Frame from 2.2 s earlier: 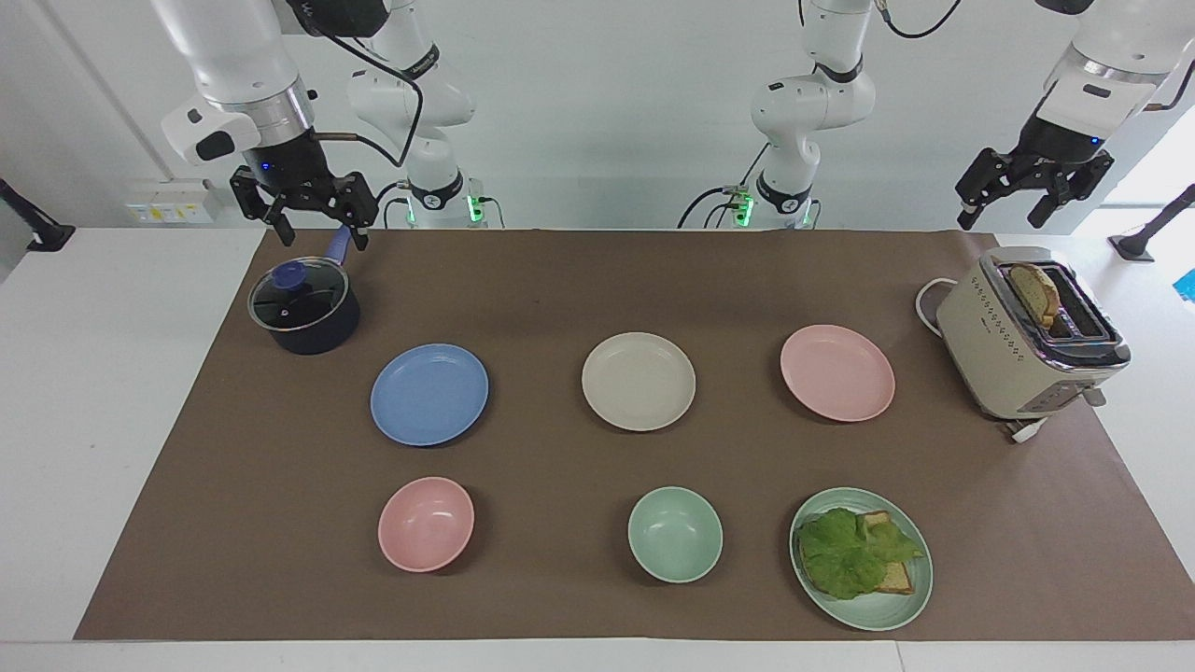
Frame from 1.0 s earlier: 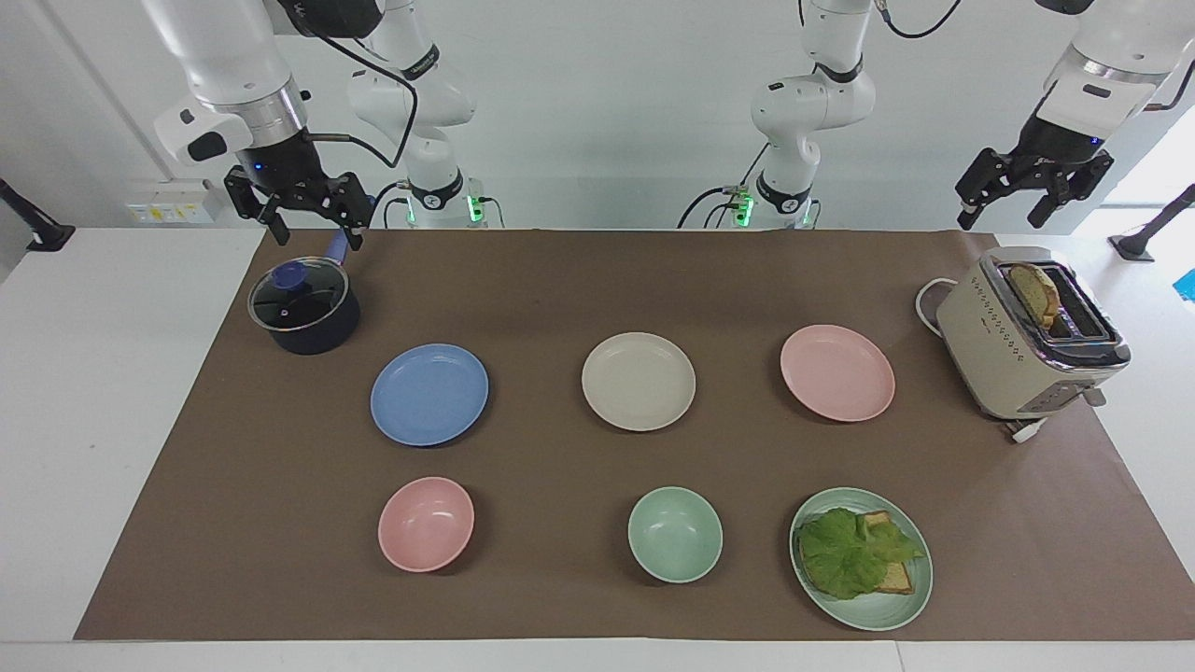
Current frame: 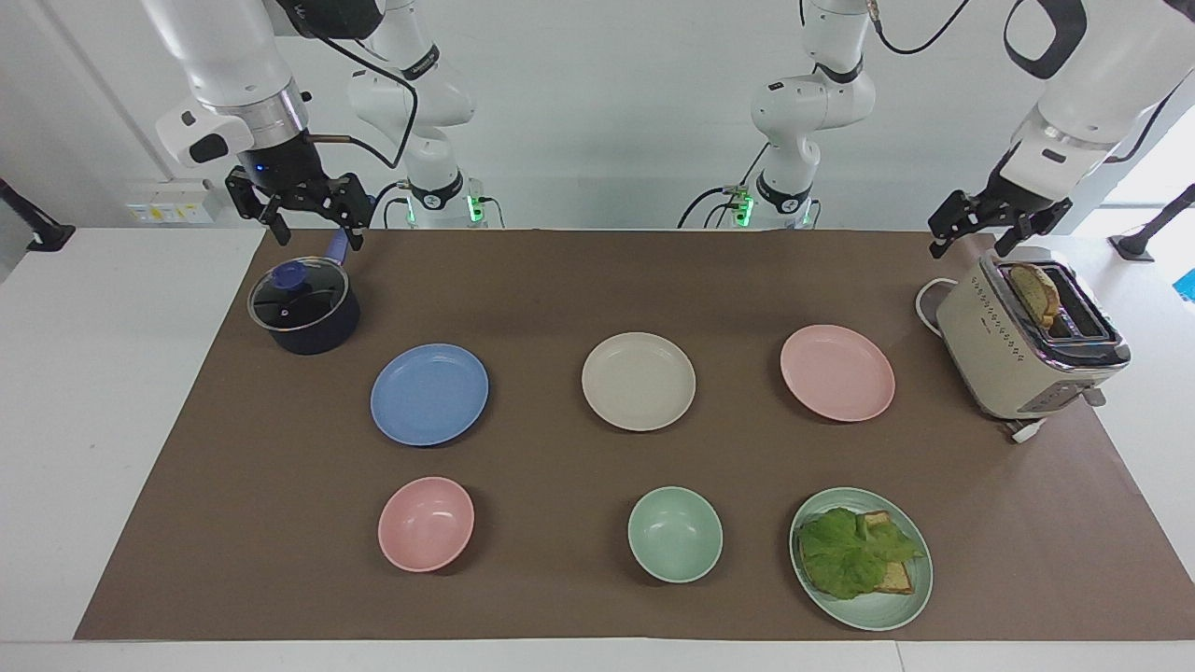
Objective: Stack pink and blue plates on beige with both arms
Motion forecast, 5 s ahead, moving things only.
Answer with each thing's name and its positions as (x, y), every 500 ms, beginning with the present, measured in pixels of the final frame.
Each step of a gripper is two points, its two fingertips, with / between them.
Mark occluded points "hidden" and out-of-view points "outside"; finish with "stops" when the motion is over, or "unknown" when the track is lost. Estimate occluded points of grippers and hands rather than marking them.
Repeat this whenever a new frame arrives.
pink plate: (836, 371) (836, 371) (836, 371) (835, 371) (831, 372) (820, 368) (765, 355) (697, 350) (647, 354) (640, 365) (639, 374)
robot's left gripper: (938, 253)/(999, 251) (892, 324)/(944, 321) (872, 374)/(920, 371) (861, 374)/(903, 372) (879, 375)/(883, 375) (881, 365)/(883, 365) (833, 356)/(835, 356) (746, 349)/(749, 349) (701, 359)/(704, 359) (694, 367)/(696, 367) (681, 366)/(703, 370)

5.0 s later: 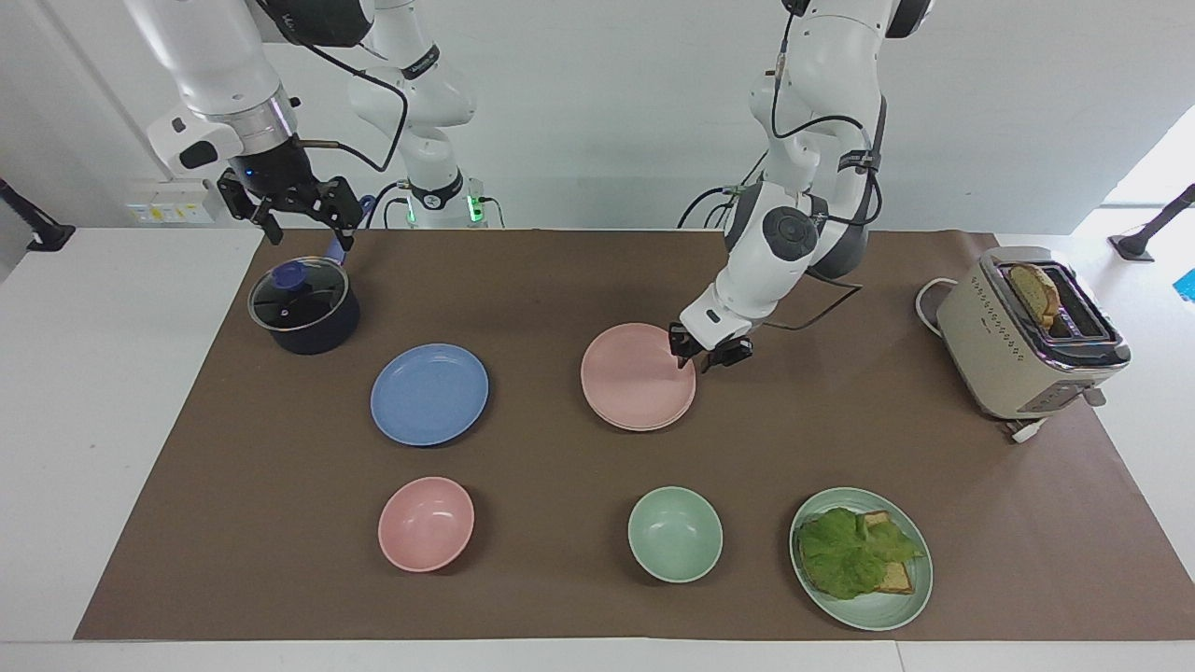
robot's left gripper: (682, 366)/(702, 370) (683, 367)/(732, 375) (816, 376)/(871, 375) (913, 334)/(974, 331) (954, 289)/(1019, 285) stops
robot's right gripper: (280, 239)/(346, 245) (279, 239)/(345, 245) (275, 244)/(343, 249) (289, 281)/(356, 284) (322, 331)/(384, 332) (363, 376)/(420, 375) (379, 390)/(432, 388) (381, 396)/(432, 395) (384, 401)/(433, 399) (378, 402)/(426, 402) (365, 407)/(411, 405)

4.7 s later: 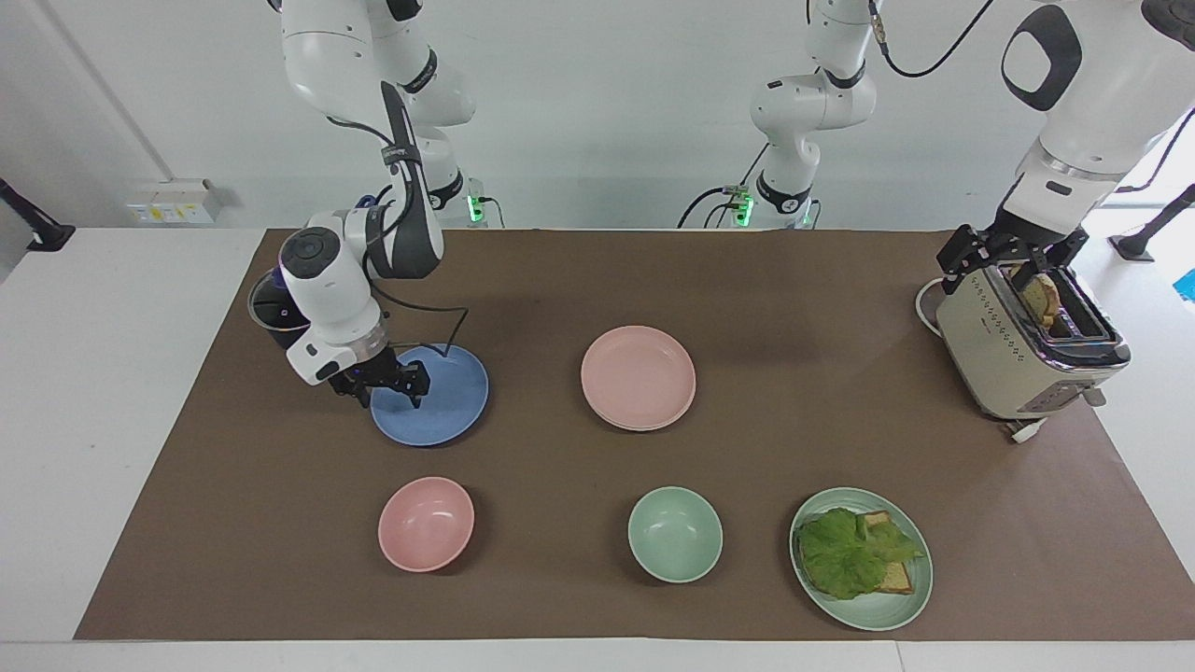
blue plate: (429, 394) (429, 394) (429, 394) (434, 393) (437, 394) (455, 382) (513, 360) (593, 355) (625, 365) (634, 371) (637, 372)
robot's right gripper: (367, 404)/(414, 404) (362, 408)/(408, 406) (365, 409)/(406, 407) (369, 409)/(398, 407) (379, 402)/(381, 402) (392, 384)/(395, 383) (446, 363)/(448, 362) (535, 358)/(538, 357) (568, 368)/(570, 368) (577, 375)/(580, 375) (580, 375)/(583, 375)

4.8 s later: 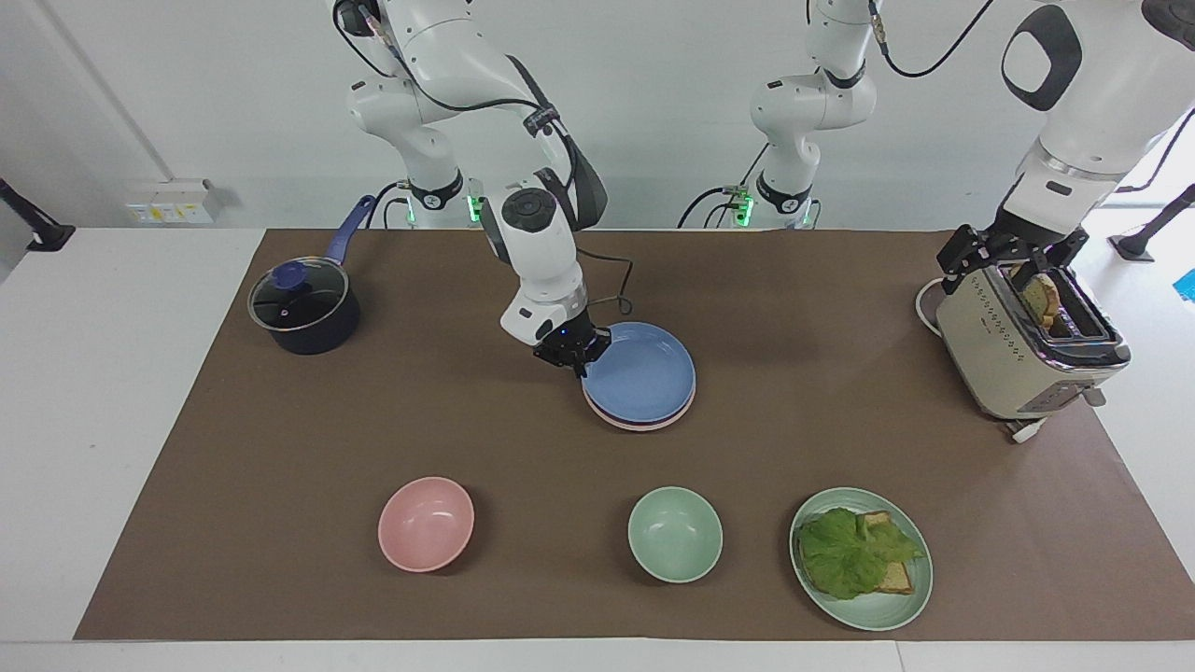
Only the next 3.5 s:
robot's right gripper: (580, 375)/(582, 375) (570, 379)/(594, 376) (447, 347)/(503, 349) (339, 285)/(396, 292) (296, 264)/(355, 271) (277, 241)/(341, 249) (299, 249)/(366, 256) (296, 249)/(362, 256)

